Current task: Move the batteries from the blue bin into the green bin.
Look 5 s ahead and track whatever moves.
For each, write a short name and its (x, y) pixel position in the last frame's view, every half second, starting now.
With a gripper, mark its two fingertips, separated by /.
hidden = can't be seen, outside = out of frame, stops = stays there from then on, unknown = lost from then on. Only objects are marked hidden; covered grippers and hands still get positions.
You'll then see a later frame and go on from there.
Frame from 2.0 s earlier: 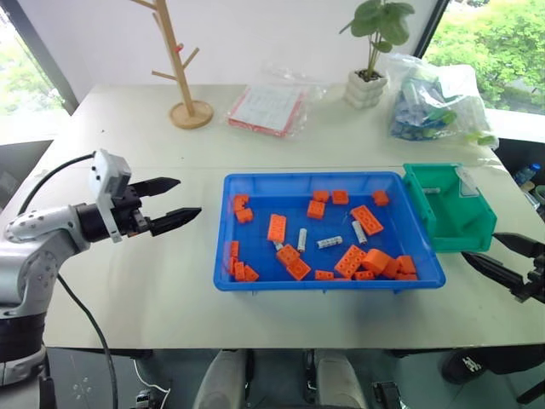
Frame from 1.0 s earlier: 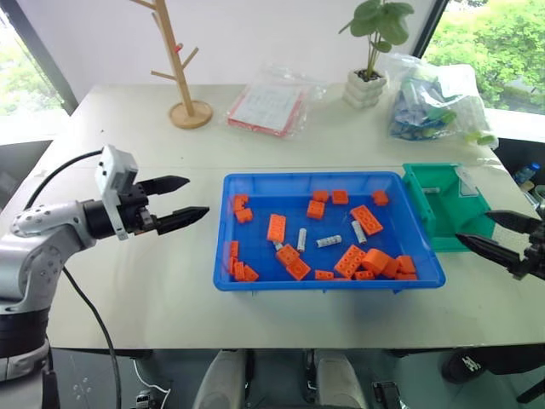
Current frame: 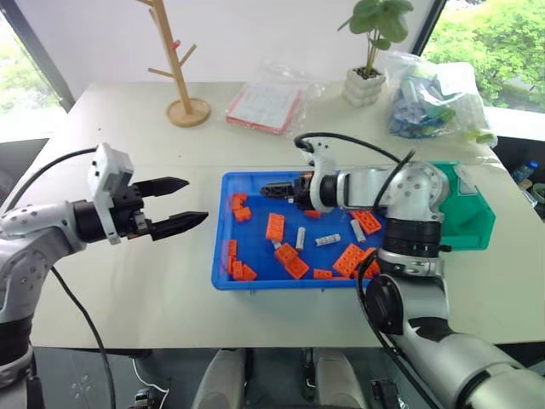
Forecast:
grey battery: (278, 246) (267, 245) (266, 245) (264, 243) (261, 238) (261, 238) (262, 233) (264, 221) (284, 182) hidden hidden
grey battery: (301, 239) (290, 238) (299, 240) (301, 240) (301, 240) (301, 240) (302, 240) stops
grey battery: (328, 240) (317, 238) (317, 238) (317, 239) (317, 239) (317, 239) hidden hidden (323, 240) stops
grey battery: (358, 230) (346, 227) (345, 227) (345, 227) (345, 227) (345, 227) hidden hidden (351, 228) stops
long orange toy brick: (275, 227) (264, 227) (263, 227) (259, 223) (237, 240) (237, 240) (237, 240) (238, 240) (243, 240) stops
long orange toy brick: (364, 218) (353, 215) (352, 215) (352, 215) (352, 215) (352, 215) hidden hidden (359, 216) stops
left gripper: (190, 182)/(209, 214) (198, 178)/(217, 210) (199, 180)/(218, 210) (197, 179)/(216, 209) (196, 175)/(216, 206) (199, 178)/(218, 210) (203, 179)/(221, 213) (207, 181)/(225, 216) (215, 185)/(230, 221) (223, 187)/(236, 224) (232, 189)/(242, 228)
right gripper: (262, 187)/(260, 192) (266, 200)/(263, 205) (253, 227)/(250, 233) (253, 212)/(250, 217) (247, 189)/(244, 195) (265, 209)/(258, 220) (260, 225)/(249, 243) (264, 216)/(257, 228) (285, 181)/(281, 187) (299, 183)/(290, 190) (313, 184)/(299, 194)

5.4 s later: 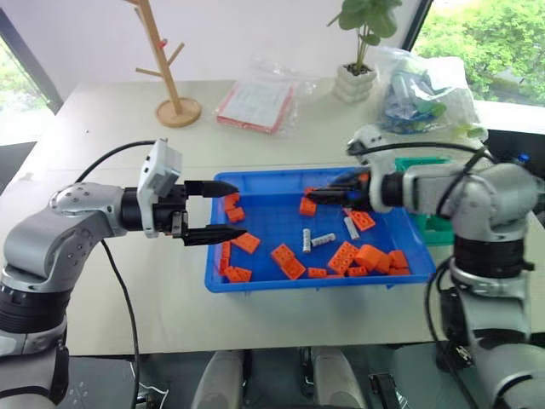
grey battery: (307, 240) (304, 240) (300, 239) (301, 218) (436, 176) (427, 199) hidden hidden hidden (435, 210) (431, 207)
grey battery: (323, 240) (324, 242) (325, 244) (326, 245) (327, 245) (326, 245) (325, 245) (327, 245) (322, 236) hidden (427, 224)
left gripper: (239, 190)/(247, 231) (237, 187)/(246, 227) (237, 184)/(246, 224) (237, 180)/(247, 220) (242, 180)/(250, 221) (245, 178)/(254, 218) (247, 179)/(255, 219) (246, 178)/(255, 218) (245, 176)/(255, 217) (246, 176)/(256, 217) (250, 175)/(259, 216)
right gripper: (324, 185)/(306, 196) (308, 208)/(298, 213) (303, 223)/(295, 228) (303, 215)/(297, 220) (436, 175)/(432, 179) (425, 157)/(406, 174) (350, 201)/(343, 229) (322, 225)/(323, 253) (315, 230)/(315, 243) (389, 165)/(388, 171) (439, 162)/(425, 182)

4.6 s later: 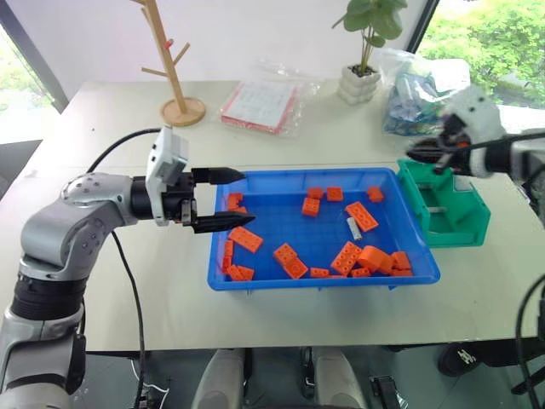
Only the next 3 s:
grey battery: (354, 228) (350, 227) (355, 228) (352, 228) (350, 228) (346, 219) (432, 178)
right gripper: (408, 149)/(406, 154) (447, 165)/(429, 189) (355, 201)/(348, 205) (346, 218)/(338, 222) (339, 228)/(332, 233) (345, 218)/(340, 223) (431, 173)/(426, 178)

